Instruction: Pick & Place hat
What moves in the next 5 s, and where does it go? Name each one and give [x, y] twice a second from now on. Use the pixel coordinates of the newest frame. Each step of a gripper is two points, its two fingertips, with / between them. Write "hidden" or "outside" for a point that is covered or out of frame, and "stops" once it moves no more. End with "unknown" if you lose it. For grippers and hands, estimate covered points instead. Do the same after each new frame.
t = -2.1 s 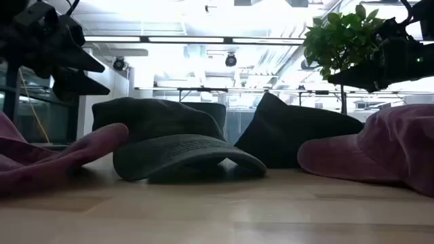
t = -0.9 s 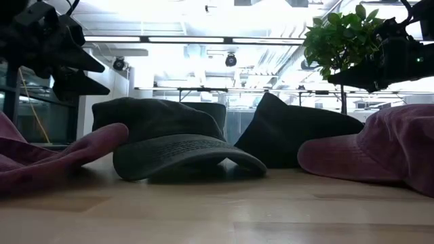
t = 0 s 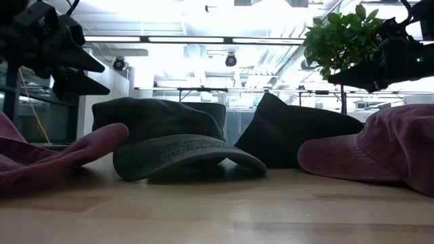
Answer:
robot's left gripper: [110, 92]/[105, 72] [110, 92]/[107, 73] [109, 92]/[103, 72] [109, 91]/[102, 72] [118, 71]/[114, 43] [108, 52]/[88, 14] [105, 53]/[83, 14] [86, 43]/outside [81, 0]/outside outside outside

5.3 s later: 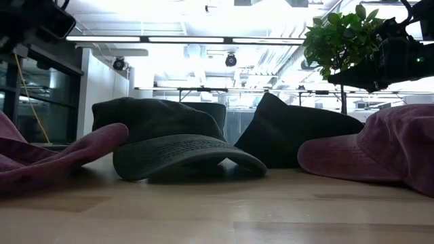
robot's left gripper: [41, 21]/outside [8, 57]/[55, 42] outside/[52, 69] outside/[22, 88] outside/[9, 120] outside/[9, 120] outside outside outside outside outside

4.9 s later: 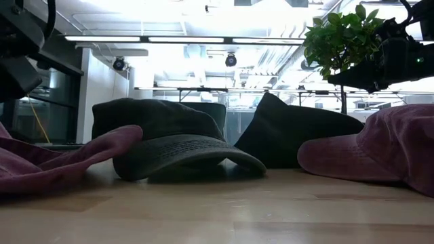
maroon baseball cap: [41, 161] [41, 158] [32, 143] [17, 120] hidden hidden hidden [88, 49] [126, 38] [174, 24] [222, 9]
dark gray baseball cap: [170, 138] [172, 139] [161, 136] [141, 132] [100, 133] [70, 135] [106, 139] [143, 143] [151, 144] stops
robot's left gripper: outside outside outside outside outside outside [18, 1]/[18, 1] [60, 23]/[60, 23] [152, 29]/[152, 29] [194, 6]/[194, 6] outside
robot's right gripper: [328, 80]/[328, 80] [328, 81]/[328, 81] [328, 81]/[328, 81] [328, 81]/[328, 81] [328, 80]/[328, 81] [328, 79]/[328, 79] [333, 69]/[332, 70] [334, 54]/[334, 55] [323, 29]/[323, 30] [293, 17]/[293, 21] outside/[276, 4]

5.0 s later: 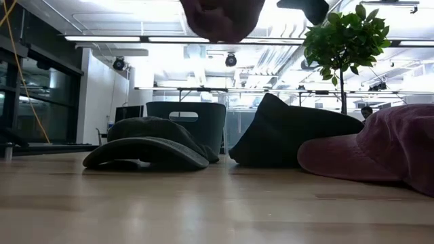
maroon baseball cap: [222, 9] [223, 9] [224, 9] [224, 9] [228, 9] [229, 9] [229, 13] [229, 20] [231, 37] [242, 61] [252, 80]
robot's left gripper: outside outside outside outside outside outside outside outside outside [133, 3]/outside [128, 4]/outside
robot's right gripper: outside/[276, 4] outside outside/[242, 0] outside/[237, 1] outside/[237, 7] outside/[236, 2] outside/[235, 0] [238, 12]/[238, 12] [245, 30]/[246, 30] [262, 55]/[262, 55] [269, 70]/[269, 71]

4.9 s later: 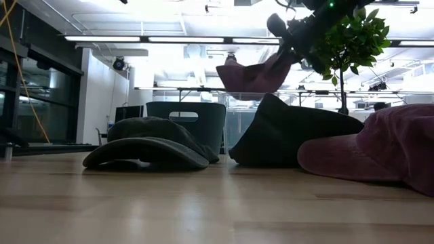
maroon baseball cap: [252, 78] [252, 93] [253, 102] [253, 112] [253, 125] [252, 138] stops
robot's right gripper: [270, 69]/[270, 69] [264, 90]/[264, 90] [262, 88]/[267, 91] [264, 77]/[273, 85] [265, 54]/[273, 64] [266, 16]/[270, 30] [294, 8]/[298, 25] [361, 12]/[361, 34] outside outside outside

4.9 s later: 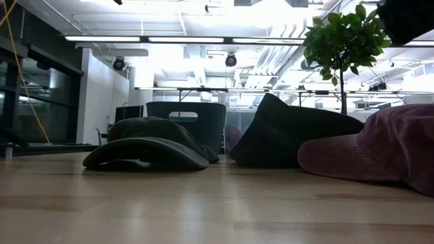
maroon baseball cap: [392, 149] [393, 150] [394, 151] [395, 150] [383, 121] [354, 52] [320, 18] [294, 15] [283, 9] [281, 6] [282, 2]
robot's left gripper: [123, 4]/outside [122, 4]/outside [121, 5]/outside [121, 5]/outside [121, 5]/outside [122, 4]/outside outside [150, 0]/outside [174, 1]/outside outside outside
robot's right gripper: outside outside outside outside [415, 86]/[415, 86] [370, 3]/[370, 4] outside outside outside outside outside

